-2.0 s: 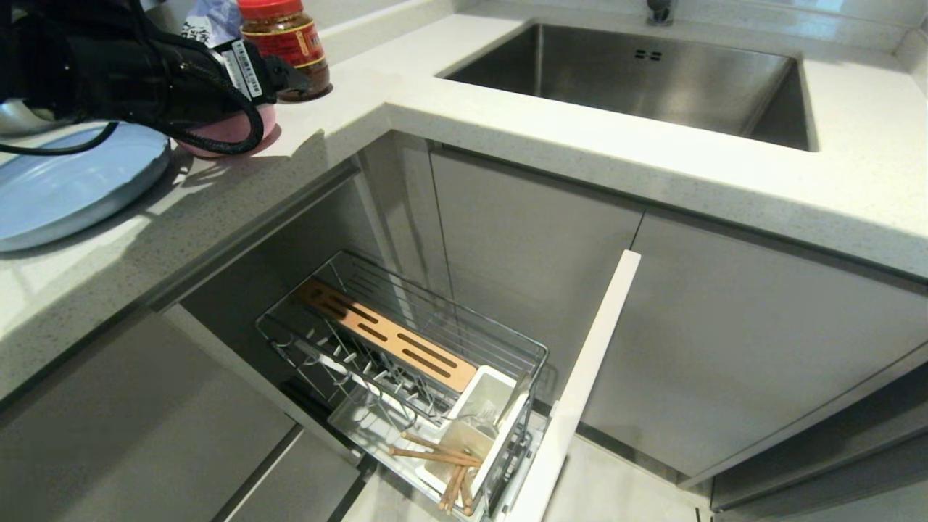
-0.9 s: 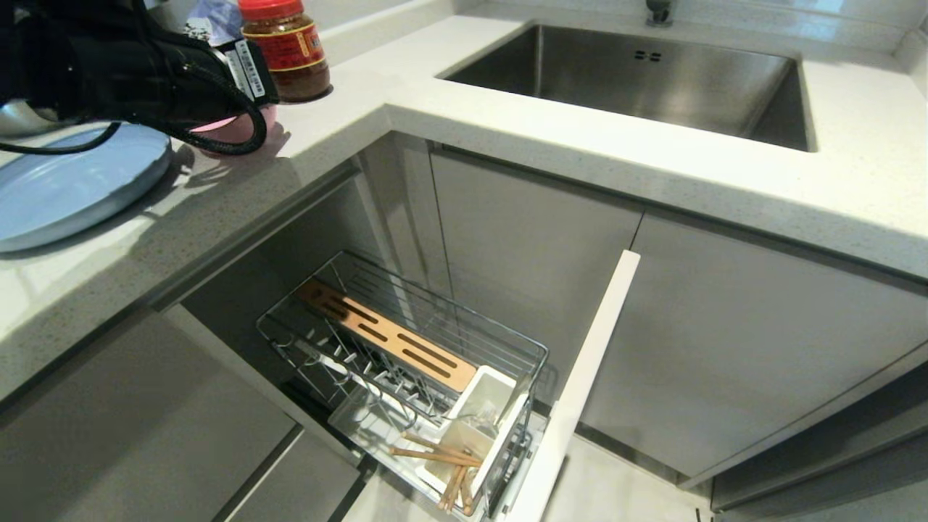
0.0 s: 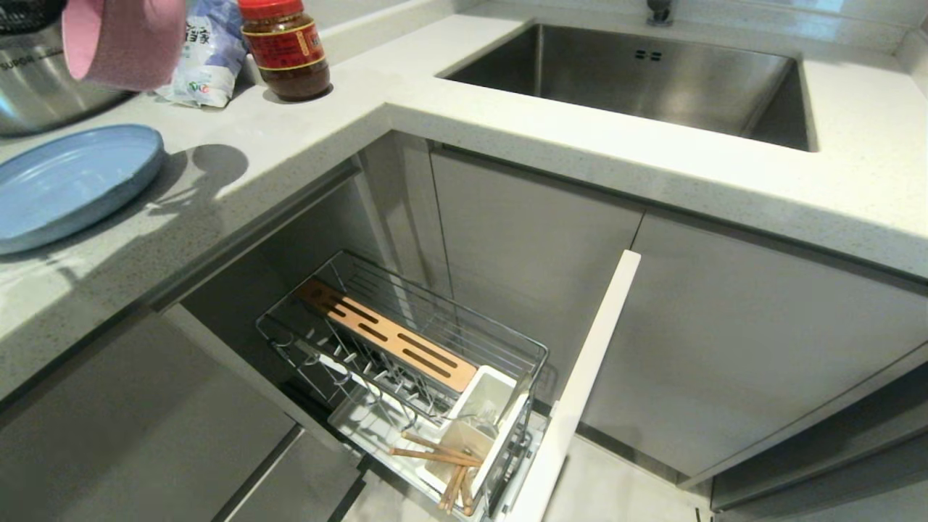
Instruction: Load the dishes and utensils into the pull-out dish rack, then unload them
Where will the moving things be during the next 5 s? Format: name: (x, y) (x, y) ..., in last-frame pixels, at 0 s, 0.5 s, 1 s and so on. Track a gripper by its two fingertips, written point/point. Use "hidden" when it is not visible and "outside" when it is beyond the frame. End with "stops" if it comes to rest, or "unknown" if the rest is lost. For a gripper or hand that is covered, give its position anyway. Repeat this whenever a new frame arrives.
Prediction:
pink bowl: (125, 32) (132, 12) (244, 57) (339, 175) (424, 280) (434, 294) (437, 299) (439, 300) (442, 303) (446, 308) (445, 313)
robot's left gripper: outside outside outside (381, 167)/(382, 166) (426, 235)/(426, 234) (434, 254)/(435, 253) (435, 263)/(436, 261) (438, 264)/(438, 263) (440, 272)/(441, 271) (444, 282)/(444, 281) (445, 284)/(446, 283)

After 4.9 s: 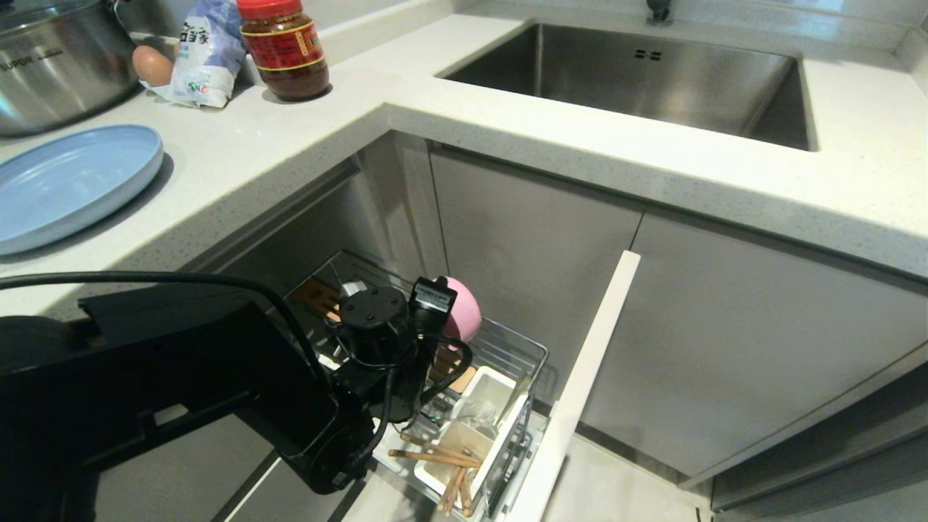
robot's left gripper: (445, 284)/(445, 283) (440, 292)/(450, 268) (418, 304)/(441, 260) (388, 310)/(419, 258) (388, 255)/(389, 253) (278, 31)/(279, 29) (121, 61)/(124, 60) (55, 87)/(58, 87) (13, 107)/(106, 99) (80, 137)/(187, 127) (112, 155)/(219, 144)

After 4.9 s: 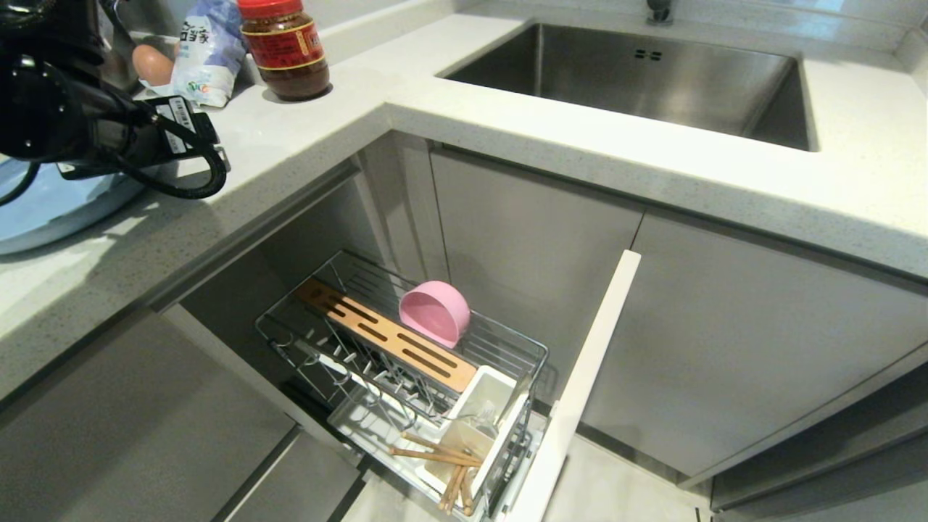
blue plate: (61, 187) (61, 187) (61, 187) (61, 187) (55, 180) (24, 175) (16, 131) (40, 49) (180, 60) (345, 124) (414, 204)
robot's left gripper: (108, 154)/(215, 142) (113, 155)/(222, 142) (118, 165)/(226, 148) (127, 166)/(222, 150) (155, 161)/(190, 155) (131, 133)/(137, 132) (17, 17)/(20, 15) outside outside outside (423, 84)/(425, 80)

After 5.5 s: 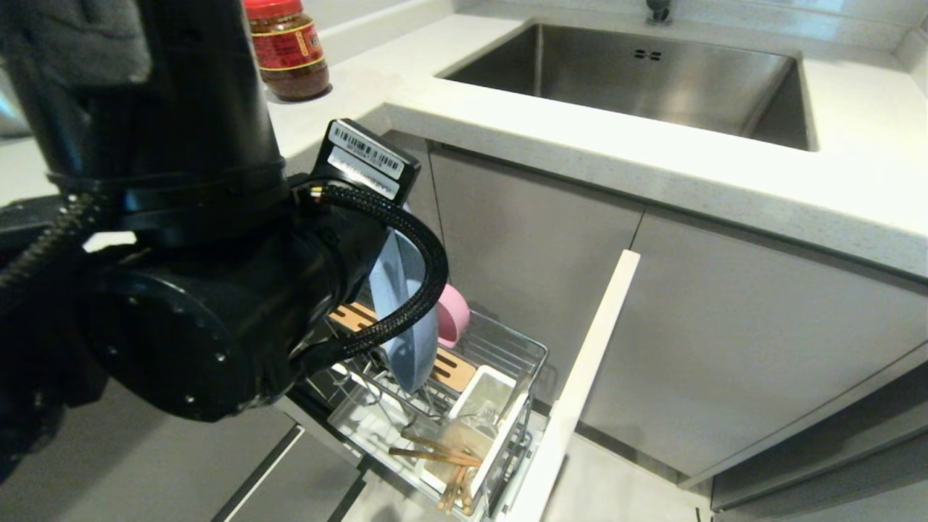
blue plate: (402, 291) (385, 316) (389, 328) (393, 340) (396, 348) (395, 355) (395, 363) (397, 370) (395, 368) stops
robot's left gripper: (393, 187)/(394, 184) (358, 225)/(358, 223) (369, 250)/(369, 248) (361, 264)/(361, 262) (360, 275)/(361, 273) (358, 286)/(358, 284) (362, 308)/(363, 307) (367, 316)/(367, 315) (362, 320)/(365, 313) (350, 341)/(370, 292) (307, 345)/(341, 272)

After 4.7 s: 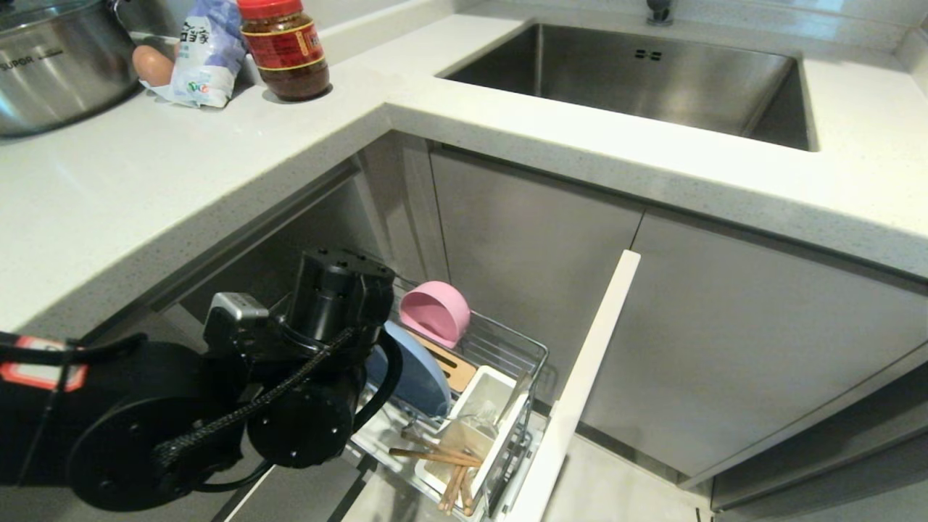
robot's left gripper: (341, 345)/(367, 288) (289, 334)/(318, 269) (152, 171)/(152, 168) outside outside outside outside outside outside outside outside

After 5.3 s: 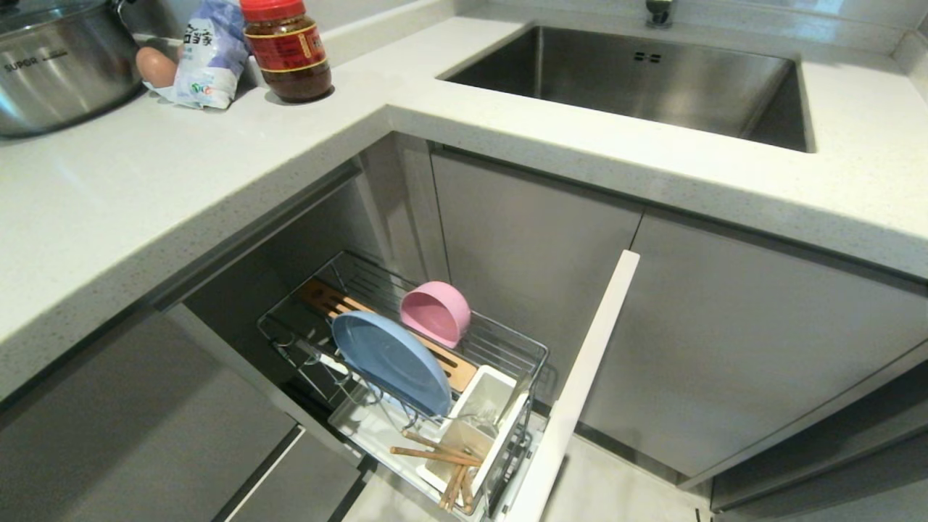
blue plate: (390, 364) (390, 364) (390, 364) (390, 364) (390, 364) (390, 364) (390, 363) (390, 360) (390, 357) (389, 349) (389, 341)
robot's left gripper: outside outside outside (198, 132)/(199, 131) (339, 266)/(349, 261) (365, 344)/(425, 317) (371, 367)/(440, 333) (366, 366)/(436, 329) (390, 353)/(416, 339) (396, 339)/(405, 334) (400, 312)/(408, 307)

